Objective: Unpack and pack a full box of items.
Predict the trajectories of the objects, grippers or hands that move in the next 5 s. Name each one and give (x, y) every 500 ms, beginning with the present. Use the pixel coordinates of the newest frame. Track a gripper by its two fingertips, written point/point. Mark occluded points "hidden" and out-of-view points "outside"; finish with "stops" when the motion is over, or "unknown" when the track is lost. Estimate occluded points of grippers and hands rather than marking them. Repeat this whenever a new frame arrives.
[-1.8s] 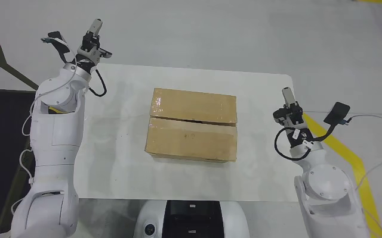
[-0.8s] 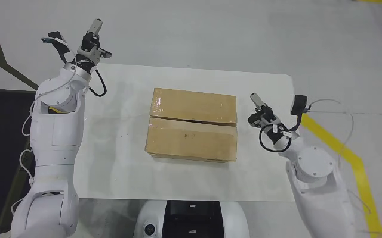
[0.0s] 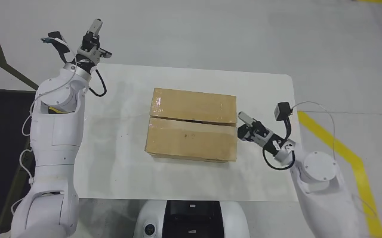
brown cardboard box: (192, 126) (192, 126) (192, 126) (191, 128) (191, 133) (190, 137) (192, 132) (191, 137) stops
robot's right gripper: (240, 113)/(239, 130) (243, 114)/(237, 129) (253, 127)/(236, 138) (241, 153)/(227, 154) (218, 178)/(216, 170) (201, 191)/(209, 178) (188, 183)/(208, 174) (190, 183)/(205, 172) (227, 140)/(226, 145) (263, 122)/(248, 133) (250, 117)/(237, 132)

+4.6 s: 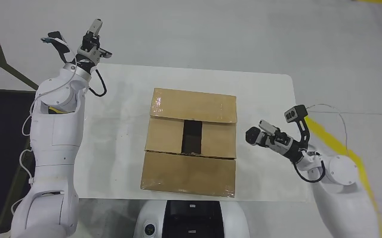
brown cardboard box: (191, 137) (191, 137) (191, 137) (191, 137) (191, 133) (191, 130) (192, 128) (192, 129) (192, 131) (192, 130) (192, 127)
robot's right gripper: (261, 121)/(246, 133) (248, 116)/(235, 132) (242, 110)/(229, 129) (248, 100)/(229, 119) (255, 83)/(230, 104) (255, 59)/(230, 85) (252, 44)/(229, 76) (244, 47)/(226, 79) (237, 53)/(224, 83) (238, 50)/(225, 81) (228, 42)/(215, 75)

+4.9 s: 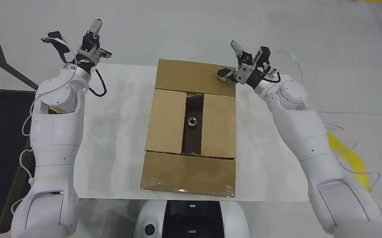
robot's left gripper: (106, 46)/(97, 19) (106, 46)/(97, 19) (106, 46)/(97, 19) (106, 46)/(97, 19) (113, 50)/(104, 25) (127, 78)/(115, 63) (126, 81)/(112, 69) (126, 81)/(112, 69) (126, 81)/(112, 69) (120, 72)/(102, 57) (124, 69)/(100, 53)
robot's right gripper: (233, 41)/(219, 73) (202, 71)/(200, 99) (184, 101)/(193, 121) (183, 107)/(193, 126) (179, 114)/(192, 130) (176, 127)/(190, 140) (171, 130)/(185, 143) (167, 128)/(179, 140) (157, 123)/(166, 133) (129, 130)/(143, 137) (115, 137)/(133, 143)

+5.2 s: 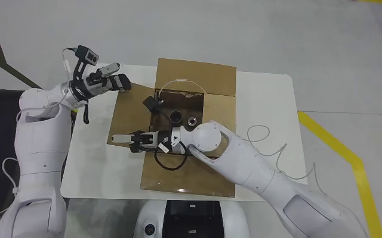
robot's left gripper: (132, 79)/(115, 64) (134, 88)/(125, 72) (135, 90)/(129, 74) (134, 80)/(124, 66) (152, 79)/(149, 67) (164, 91)/(173, 89) (164, 91)/(173, 89) (179, 94)/(195, 95) (199, 102)/(221, 105) (201, 107)/(224, 108) (210, 104)/(230, 101)
robot's right gripper: (113, 137)/(132, 143) (129, 132)/(145, 137) (155, 128)/(166, 135) (173, 126)/(179, 134) (190, 131)/(193, 138) (195, 137)/(197, 142) (196, 136)/(197, 142) (200, 143)/(203, 148) (208, 160)/(204, 163) (207, 170)/(202, 171) (192, 173)/(193, 176)

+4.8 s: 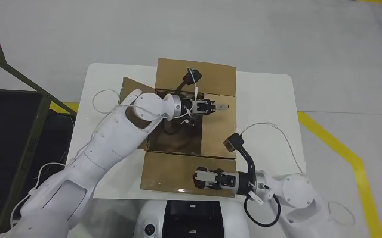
robot's left gripper: (206, 107)/(228, 106) (215, 99)/(229, 95) (217, 102)/(229, 98) (203, 85)/(213, 86) (182, 82)/(187, 82) (153, 76)/(157, 75) (120, 62)/(121, 57) (96, 54)/(94, 43) (86, 52)/(80, 36) stops
robot's right gripper: (197, 174)/(195, 177) (187, 163)/(192, 171) (201, 146)/(205, 154) (225, 138)/(226, 145) (247, 128)/(244, 139) (256, 122)/(252, 136) (257, 120)/(255, 134) (254, 117)/(252, 132) (249, 116)/(247, 132) (238, 117)/(237, 133) (250, 108)/(251, 122)

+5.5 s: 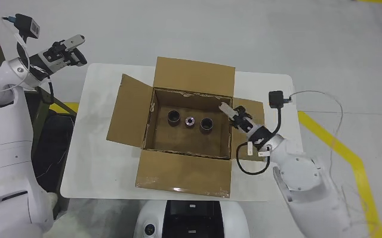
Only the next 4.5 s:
robot's right gripper: (221, 104)/(235, 111) (192, 116)/(216, 116) (187, 119)/(214, 117) (187, 119)/(214, 117) (185, 121)/(212, 118) (184, 135)/(213, 113) (194, 140)/(213, 112) (194, 138)/(214, 110) (196, 137)/(216, 111) (197, 136)/(216, 113)

